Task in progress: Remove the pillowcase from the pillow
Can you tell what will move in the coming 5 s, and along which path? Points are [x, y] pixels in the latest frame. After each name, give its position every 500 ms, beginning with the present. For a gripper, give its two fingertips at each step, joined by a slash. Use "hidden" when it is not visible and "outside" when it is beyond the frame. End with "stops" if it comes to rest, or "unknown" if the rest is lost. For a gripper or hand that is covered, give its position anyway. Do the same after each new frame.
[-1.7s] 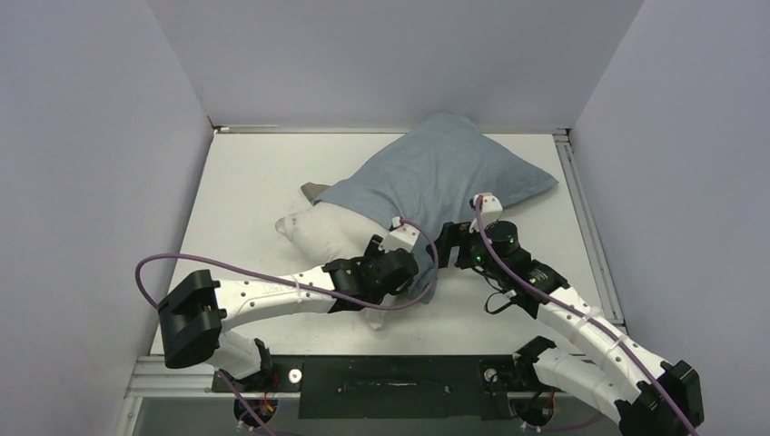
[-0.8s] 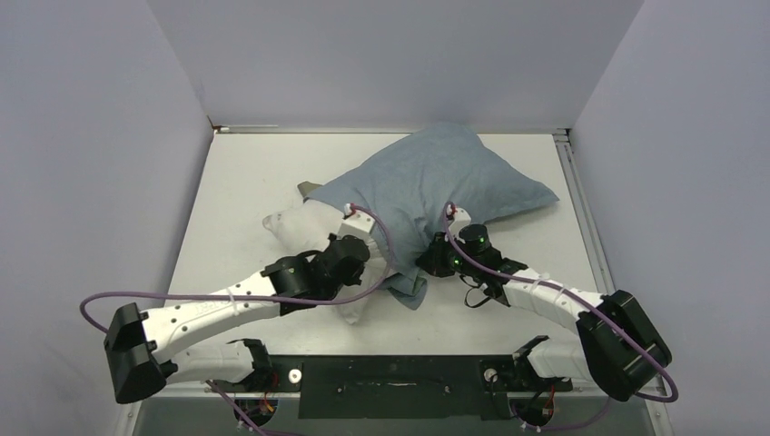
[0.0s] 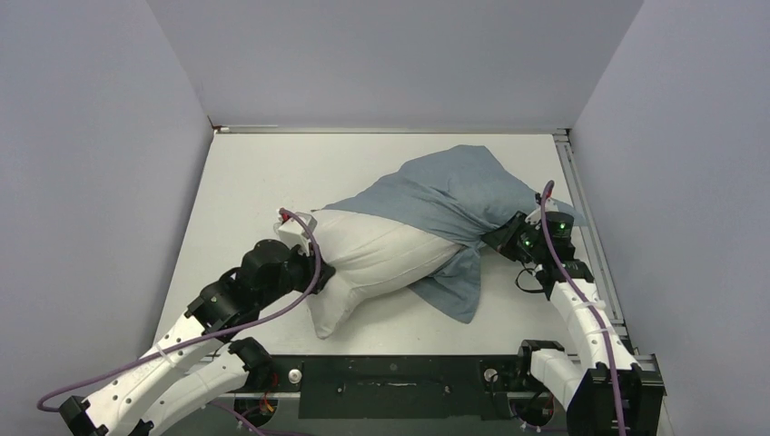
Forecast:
white pillow: [399, 241] [399, 248] [399, 248] [402, 256] [402, 258] [402, 259] [400, 264] [386, 259] [377, 261] [341, 258] [320, 259]
blue-grey pillowcase: [448, 213] [446, 216] [446, 216] [455, 218] [462, 218] [471, 220] [484, 236] [468, 230] [454, 229] [409, 211] [389, 202]
robot's left gripper: [326, 265]/[332, 267] [319, 207]/[353, 214] [323, 226]/[354, 225] [325, 245]/[352, 244] [333, 248]/[351, 247] [342, 249]/[344, 249] [325, 252]/[327, 252] [307, 246]/[311, 245] [301, 211]/[332, 217] [361, 243]/[389, 266] [365, 250]/[391, 274]
robot's right gripper: [484, 236]/[486, 238] [493, 227]/[523, 237] [475, 218]/[506, 220] [377, 208]/[407, 191] [345, 234]/[364, 215] [379, 201]/[381, 200] [485, 163]/[488, 164] [450, 159]/[475, 164] [468, 218]/[501, 223] [421, 220]/[452, 220] [412, 212]/[442, 212]

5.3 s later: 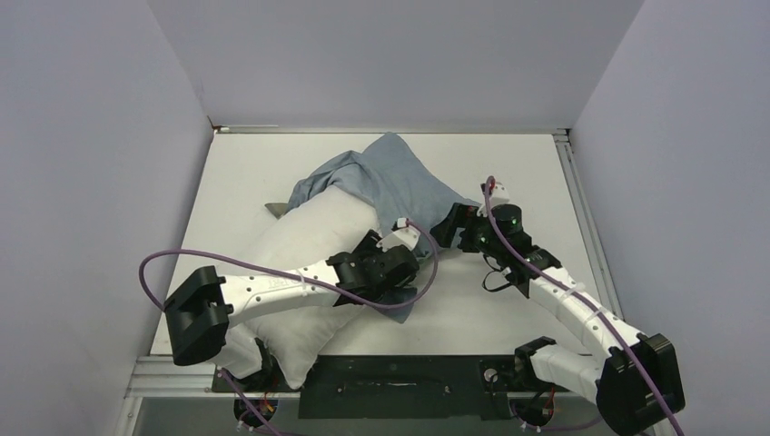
white pillow: [319, 259] [310, 257] [309, 257] [309, 259] [325, 262] [332, 266] [339, 270] [354, 284] [358, 294] [355, 292] [332, 277]
blue-grey pillowcase: [389, 201] [385, 204] [384, 206] [398, 212] [426, 221] [432, 226] [437, 231] [453, 253] [458, 271] [458, 273] [432, 243]
robot's left gripper: [361, 255]/[375, 266] [355, 257]/[357, 258] [348, 256]/[350, 256] [334, 253]/[336, 253] [340, 263]/[342, 263] [315, 219]/[344, 222] [325, 212]/[347, 208] [364, 232]/[365, 232] [365, 249]/[366, 249] [349, 240]/[350, 241] [310, 212]/[312, 213]
robot's right gripper: [431, 231]/[459, 233] [419, 248]/[443, 252] [416, 246]/[418, 246] [474, 202]/[476, 203] [512, 199]/[514, 201] [489, 182]/[513, 194] [436, 192]/[470, 193] [395, 188]/[429, 176] [373, 227]/[404, 208] [425, 211]/[428, 210] [473, 173]/[476, 173]

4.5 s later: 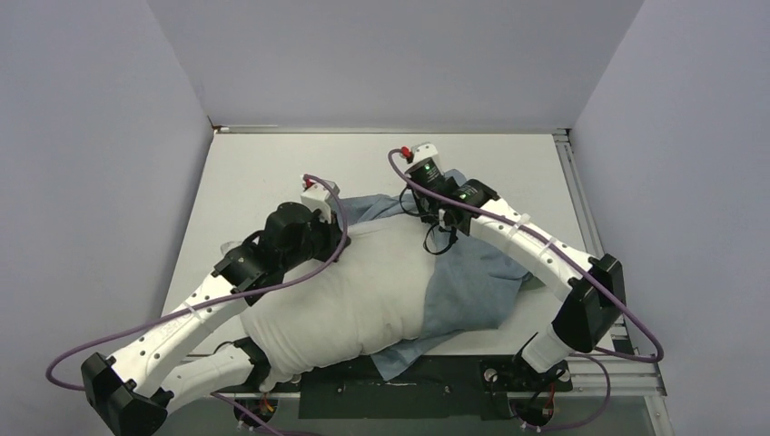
white pillow: [355, 291] [330, 275] [305, 259] [292, 252] [292, 252] [293, 252] [294, 252] [303, 251] [310, 253] [314, 256] [320, 259]
blue-grey pillowcase: [458, 273] [430, 240] [402, 208] [389, 191] [389, 191] [389, 192] [391, 195] [410, 193] [417, 193] [421, 199] [442, 210]
robot's left gripper: [345, 238]/[347, 238] [309, 212]/[310, 212] [286, 216]/[289, 216] [295, 218]/[328, 226] [325, 230]/[361, 242] [340, 239]/[342, 240] [333, 243]/[335, 244] [317, 244]/[319, 245] [319, 251]/[321, 252] [333, 263]/[335, 264] [337, 266]/[338, 267]
robot's right gripper: [429, 208]/[432, 207] [472, 173]/[475, 173] [443, 172]/[469, 172] [414, 234]/[447, 225] [395, 235]/[425, 228] [377, 249]/[404, 241] [393, 233]/[396, 233] [466, 199]/[469, 200] [456, 193]/[486, 198] [364, 175]/[396, 164] [384, 183]/[387, 182]

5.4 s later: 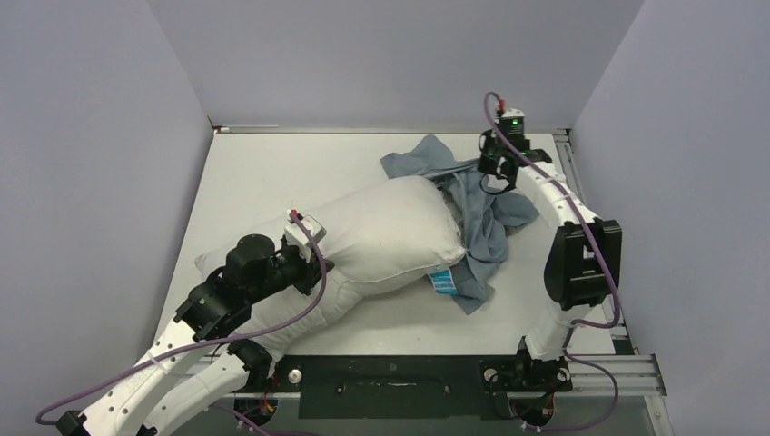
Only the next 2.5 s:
white pillow: [331, 258] [307, 245] [301, 247] [307, 247] stops
blue-grey pillowcase: [474, 213] [494, 223] [499, 231] [492, 242] [488, 245] [487, 246]
robot's left gripper: [330, 261]/[332, 262] [312, 244]/[313, 245] [316, 222]/[318, 223] [328, 222]/[344, 223] [278, 207]/[314, 207] [211, 228]/[256, 223]
robot's right gripper: [477, 165]/[479, 166] [498, 155]/[501, 156] [430, 209]/[433, 208] [398, 290]/[415, 278] [432, 220]/[470, 212] [530, 199]/[574, 216]

